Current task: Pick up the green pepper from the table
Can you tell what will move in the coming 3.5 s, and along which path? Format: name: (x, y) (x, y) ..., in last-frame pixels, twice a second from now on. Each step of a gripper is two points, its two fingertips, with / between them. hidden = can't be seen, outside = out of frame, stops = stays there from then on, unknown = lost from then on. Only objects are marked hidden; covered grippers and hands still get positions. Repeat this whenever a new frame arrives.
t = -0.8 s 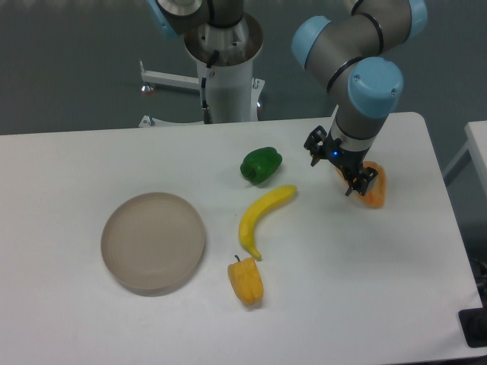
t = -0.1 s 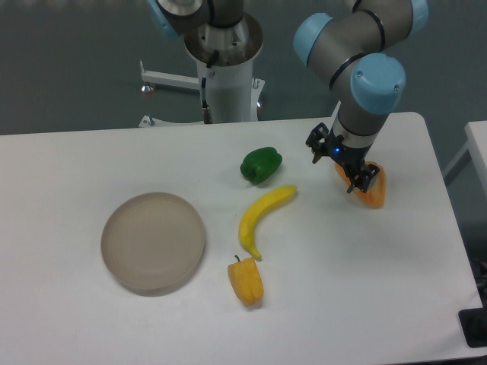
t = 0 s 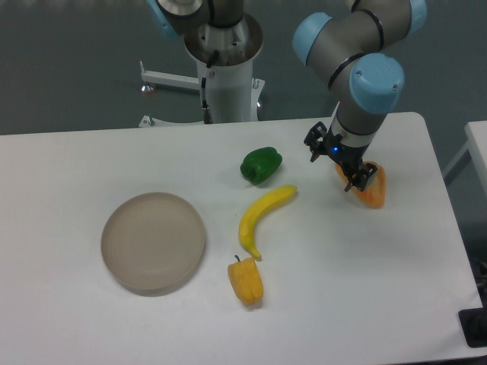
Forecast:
green bell pepper: (261, 165) (261, 165) (261, 165) (281, 171) (301, 177) (321, 192) (334, 203) (337, 202)
gripper: (349, 187)/(317, 160) (312, 168)/(284, 141) (283, 171)/(258, 144) (274, 176)/(253, 153) (299, 167)/(293, 162) (338, 197)/(331, 192) (344, 206)/(337, 201) (347, 203)/(341, 197)

